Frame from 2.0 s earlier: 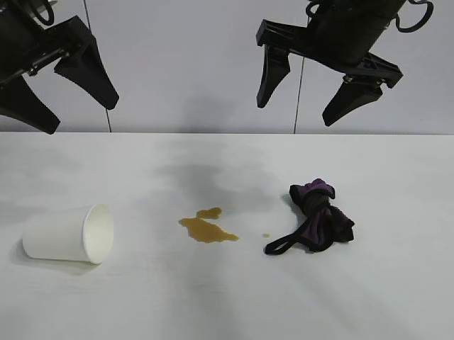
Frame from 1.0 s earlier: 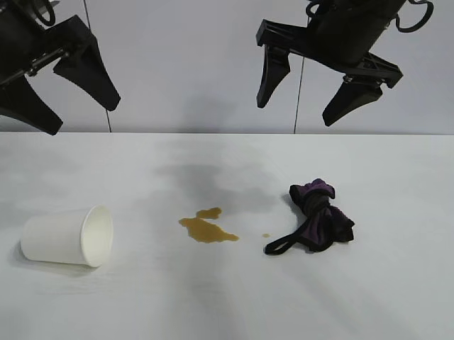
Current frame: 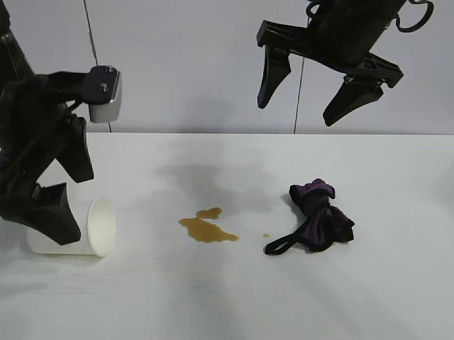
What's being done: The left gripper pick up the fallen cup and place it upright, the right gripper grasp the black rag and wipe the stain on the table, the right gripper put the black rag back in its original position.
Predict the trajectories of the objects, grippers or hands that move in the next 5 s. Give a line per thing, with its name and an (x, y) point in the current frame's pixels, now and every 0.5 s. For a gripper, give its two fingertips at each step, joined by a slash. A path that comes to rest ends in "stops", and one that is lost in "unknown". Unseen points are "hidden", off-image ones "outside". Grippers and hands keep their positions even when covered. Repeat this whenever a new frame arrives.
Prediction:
white paper cup: (73, 229) (69, 236) (67, 239) (68, 233) (89, 138) (84, 179) (96, 199) (96, 205) (96, 210) stops
robot's left gripper: (92, 205)/(81, 244) (103, 232)/(93, 277) (96, 256)/(82, 301) (96, 256)/(89, 282) (120, 129)/(126, 143) (113, 172)/(116, 187) (121, 188)/(124, 203) (120, 186)/(126, 209) (106, 133)/(134, 131) (57, 137)/(102, 130) (56, 138)/(101, 131)
robot's right gripper: (273, 113)/(314, 124) (274, 113)/(314, 124) (274, 114)/(314, 125) (275, 117)/(316, 127) (275, 116)/(316, 127) (274, 114)/(314, 125) (274, 113)/(314, 124) (272, 110)/(312, 121) (273, 111)/(313, 121) (273, 158)/(312, 165) (287, 194)/(322, 197)

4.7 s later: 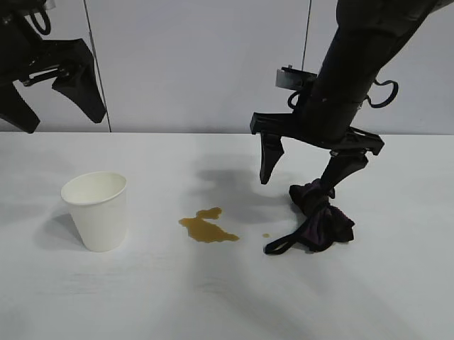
black and purple rag: (319, 218) (319, 218) (318, 219) (308, 217) (249, 221) (216, 230) (250, 214) (236, 217) (227, 216) (227, 217) (272, 225)
robot's right gripper: (274, 187)/(311, 193) (290, 195)/(323, 197) (309, 210)/(327, 210) (305, 207)/(305, 207) (233, 196)/(234, 196) (209, 230)/(210, 230) (257, 210)/(257, 210) (212, 226)/(212, 226) (194, 224)/(195, 224) (225, 215)/(225, 215) (286, 230)/(286, 230)

